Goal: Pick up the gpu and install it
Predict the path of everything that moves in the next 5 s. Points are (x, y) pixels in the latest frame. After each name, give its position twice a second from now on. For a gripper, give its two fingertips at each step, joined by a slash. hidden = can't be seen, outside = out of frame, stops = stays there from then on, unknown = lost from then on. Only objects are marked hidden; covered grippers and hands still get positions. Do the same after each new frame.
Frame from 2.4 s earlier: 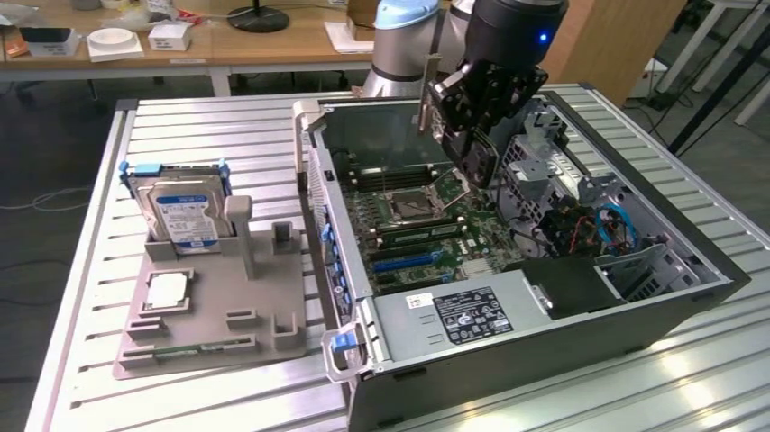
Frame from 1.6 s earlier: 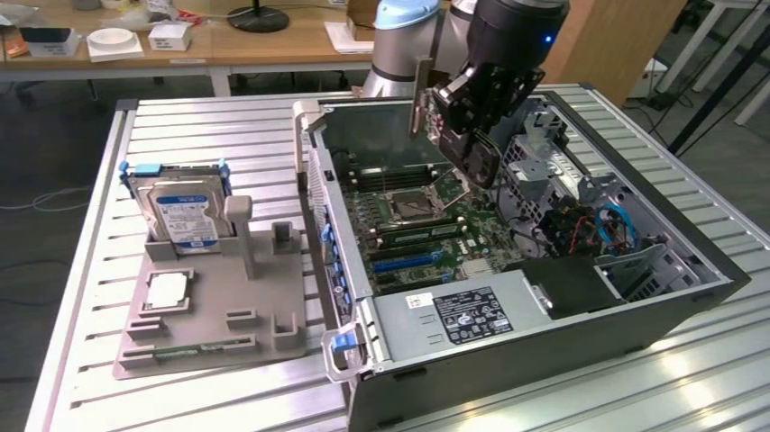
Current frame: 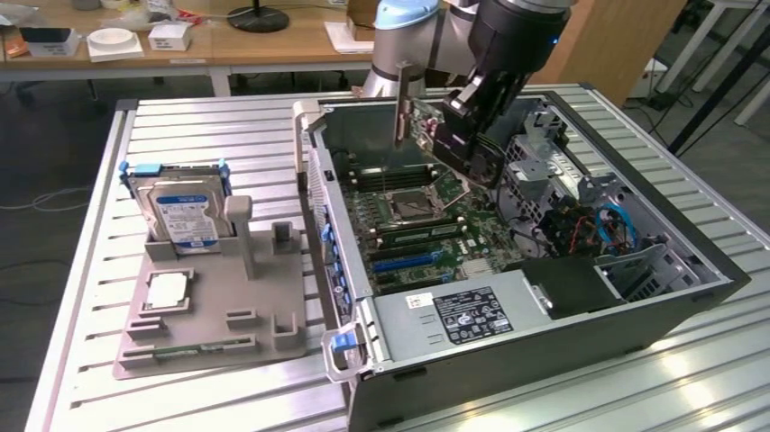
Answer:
graphics card: (451, 142) (449, 142) (447, 143) (445, 144) (444, 145) (443, 146) (442, 148) (441, 150) stops

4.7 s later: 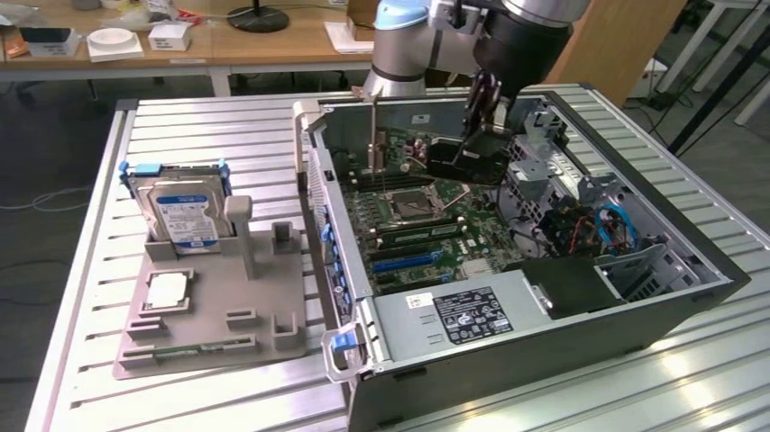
graphics card: (438, 154) (438, 156) (438, 158) (438, 160) (439, 163) (440, 164) (442, 166) (443, 167) (444, 168) (445, 172) (443, 178)
gripper: (462, 156)/(462, 167) (461, 158)/(462, 168) (461, 159)/(463, 169) (462, 160)/(465, 171) (464, 161)/(468, 172) (465, 162)/(470, 172) (471, 162)/(476, 172) (477, 162)/(482, 172) (470, 163)/(475, 174) (469, 169)/(475, 179) (467, 174)/(473, 185)

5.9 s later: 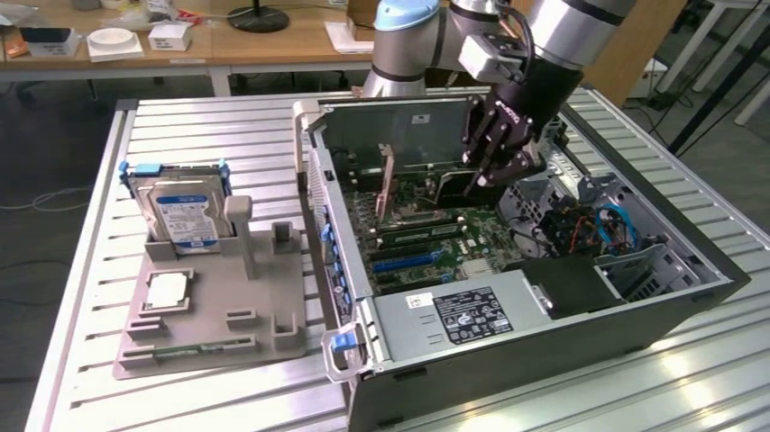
graphics card: (440, 190) (436, 196) (432, 203) (427, 207) (423, 212) (419, 216) (417, 221) (415, 226) (413, 230) (410, 234) (409, 236)
gripper: (463, 185)/(470, 195) (458, 191)/(464, 201) (454, 195)/(460, 205) (447, 200)/(453, 211) (442, 206)/(447, 216) (439, 210)/(445, 220) (438, 214)/(444, 224) (434, 219)/(440, 229) (431, 224)/(437, 234) (425, 229)/(431, 239) (424, 231)/(429, 241)

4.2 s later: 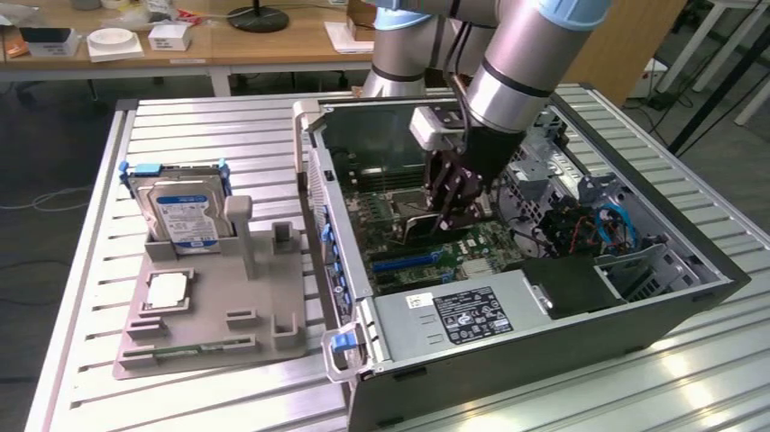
gripper: (429, 226)/(435, 236) (424, 230)/(429, 241) (423, 232)/(429, 243) (422, 235)/(428, 245) stops

